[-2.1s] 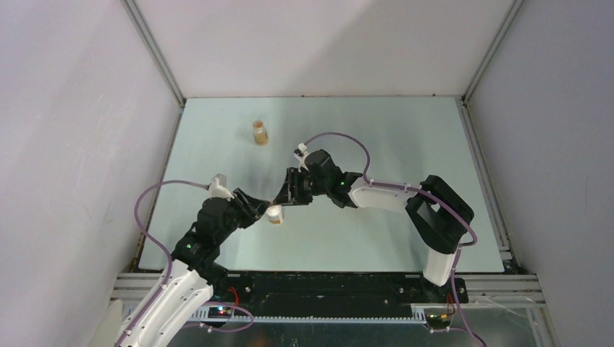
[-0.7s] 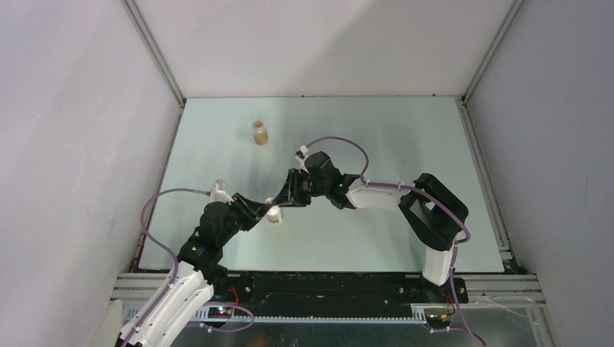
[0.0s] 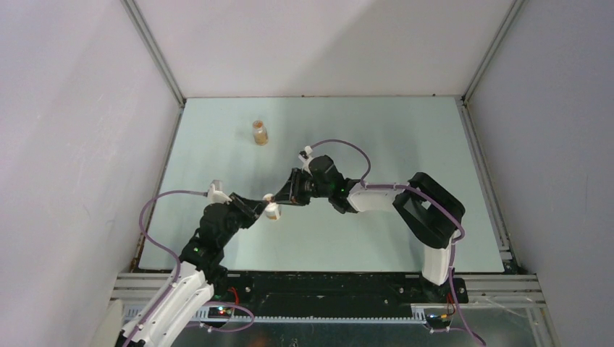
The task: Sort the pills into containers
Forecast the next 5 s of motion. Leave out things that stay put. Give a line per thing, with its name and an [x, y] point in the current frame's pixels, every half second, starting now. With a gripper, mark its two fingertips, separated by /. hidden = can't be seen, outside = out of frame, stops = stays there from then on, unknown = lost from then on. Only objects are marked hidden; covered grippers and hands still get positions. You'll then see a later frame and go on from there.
white pill bottle: [272, 210] [272, 209] [272, 209] [271, 209] [270, 207] [269, 205] [267, 205] [266, 204] [259, 205] [249, 205] [248, 204]
robot's left gripper: [265, 205]/[267, 203] [264, 204]/[266, 202] [265, 204]/[266, 202] [263, 204]/[265, 202] [263, 203]/[264, 202] [251, 198]/[264, 190] [250, 206]/[271, 200] [256, 207]/[277, 203] [246, 205]/[264, 199] [229, 207]/[254, 197] [234, 180]/[261, 171]
robot's right gripper: [273, 201]/[275, 202] [273, 200]/[275, 201] [273, 199]/[276, 202] [273, 201]/[273, 201] [273, 199]/[274, 199] [277, 185]/[287, 189] [312, 187]/[325, 190] [335, 192]/[348, 196] [345, 191]/[357, 196] [354, 190]/[370, 196] [360, 198]/[369, 202]

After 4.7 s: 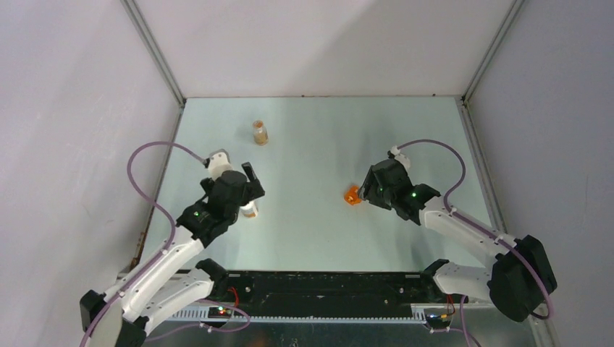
orange pill box: [353, 196] [353, 196] [350, 195] [347, 194] [343, 194] [337, 196] [332, 201] [331, 203] [331, 203] [334, 200] [333, 194]
robot's left gripper: [230, 191]/[257, 181] [238, 180]/[264, 172] [235, 175]/[262, 167] [255, 177]/[279, 172] [287, 191]/[306, 186] [313, 198]/[327, 195] [325, 197]/[333, 192] [329, 196]/[332, 192] [330, 195]/[332, 194] [330, 192]/[332, 190] [331, 174]/[332, 172]
robot's right gripper: [359, 192]/[373, 198] [359, 199]/[367, 203] [360, 200]/[361, 201] [358, 199]/[358, 199] [353, 195]/[354, 196] [346, 197]/[347, 197] [344, 202]/[345, 202] [342, 203]/[343, 203] [341, 204]/[344, 204] [345, 190]/[358, 192] [355, 183]/[362, 186]

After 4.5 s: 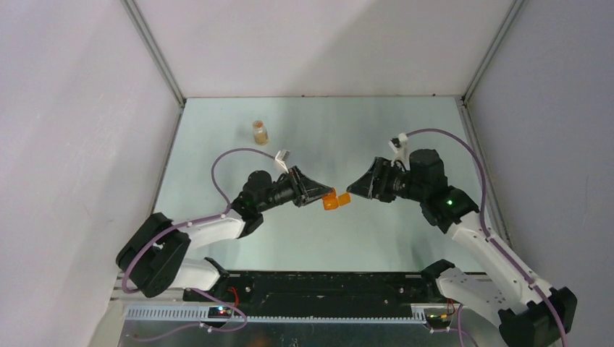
orange pill box: [334, 199] [333, 194] [332, 188] [332, 183] [331, 183] [330, 182] [329, 182] [327, 181] [326, 176] [325, 171] [324, 167]
robot's left gripper: [330, 191]/[331, 189] [332, 173]/[333, 171] [332, 173]/[333, 172] [333, 175]/[334, 173] [332, 174]/[334, 173] [331, 173]/[332, 171] [330, 173]/[331, 171] [328, 173]/[329, 171] [322, 173]/[324, 167] [321, 176]/[323, 173] [323, 174]/[323, 173]
robot's right gripper: [348, 188]/[359, 191] [353, 184]/[361, 187] [341, 187]/[350, 189] [330, 187]/[337, 190] [324, 187]/[328, 190] [323, 187]/[326, 189] [323, 187]/[328, 191] [326, 185]/[328, 187] [326, 182]/[327, 184] [324, 173]/[325, 175] [324, 170]/[324, 172]

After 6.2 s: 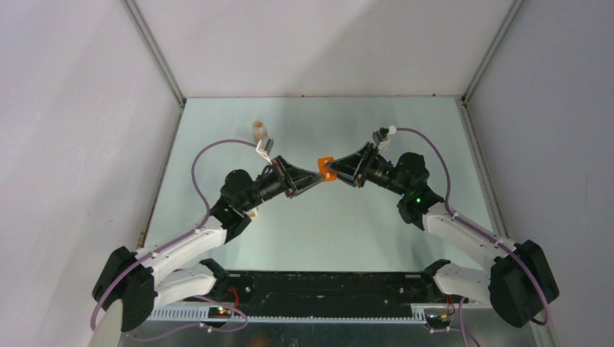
orange pill box: [327, 169] [326, 169] [321, 171] [321, 183] [322, 194] [326, 199] [326, 199] [326, 194] [328, 182] [329, 173] [330, 167]
robot's left gripper: [323, 177]/[324, 176] [323, 179]/[324, 175] [324, 180]/[325, 177] [324, 185]/[325, 184] [322, 199]/[324, 199] [327, 203]/[328, 204] [326, 201]/[328, 202] [327, 197]/[328, 198] [328, 188]/[330, 188] [328, 179]/[329, 178] [329, 174]/[331, 173]
robot's right gripper: [326, 164]/[326, 167] [325, 165]/[325, 167] [319, 167]/[320, 170] [323, 168]/[329, 176] [318, 180]/[339, 185] [323, 188]/[346, 192] [320, 187]/[334, 191] [323, 184]/[333, 186] [330, 174]/[336, 177] [350, 172]/[352, 172] [337, 164]/[347, 166]

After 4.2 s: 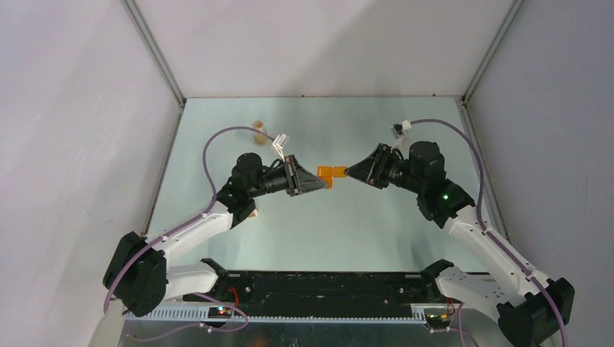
orange pill box: [328, 176] [329, 170] [329, 168] [331, 175] [336, 200] [339, 220] stops
robot's left gripper: [326, 184]/[328, 184] [330, 172]/[331, 171] [328, 174]/[329, 173] [318, 182]/[329, 178] [293, 181]/[312, 178] [276, 181]/[298, 178] [250, 173]/[276, 169] [220, 161]/[248, 152] [245, 140]/[268, 132] [249, 126]/[270, 118] [254, 131]/[265, 127]
robot's right gripper: [345, 171]/[348, 172] [342, 168]/[354, 171] [337, 163]/[340, 163] [340, 169]/[340, 169] [347, 204]/[347, 204] [344, 217]/[347, 217] [325, 182]/[345, 183] [280, 146]/[298, 146] [306, 141]/[321, 147] [315, 146]/[330, 153] [321, 154]/[337, 160]

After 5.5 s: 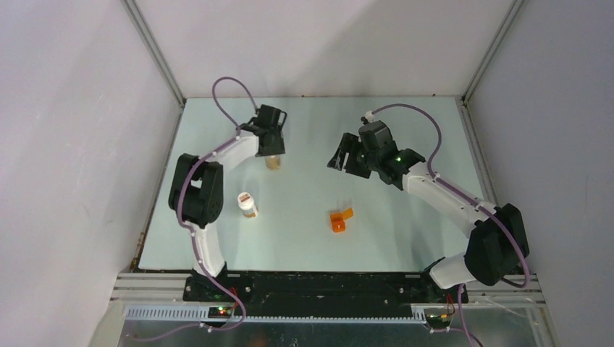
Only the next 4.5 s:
clear bottle of tan pills: [272, 158] [285, 184] [286, 187] [286, 187] [287, 186] [293, 185] [341, 169] [335, 175] [331, 184] [330, 187]
robot's left gripper: [267, 154]/[280, 152] [277, 183]/[296, 183] [253, 157]/[277, 151] [213, 155]/[240, 142] [210, 156]/[237, 143] [222, 157]/[249, 146] [274, 157]/[300, 158] [322, 171]/[335, 190] [333, 185]/[337, 200] [333, 187]/[336, 200]
robot's right gripper: [330, 164]/[346, 169] [335, 177]/[353, 181] [311, 187]/[332, 187] [275, 180]/[295, 177] [283, 180]/[295, 178] [289, 178]/[300, 175] [340, 160]/[352, 159] [341, 165]/[349, 162] [335, 176]/[342, 172] [332, 178]/[338, 174]

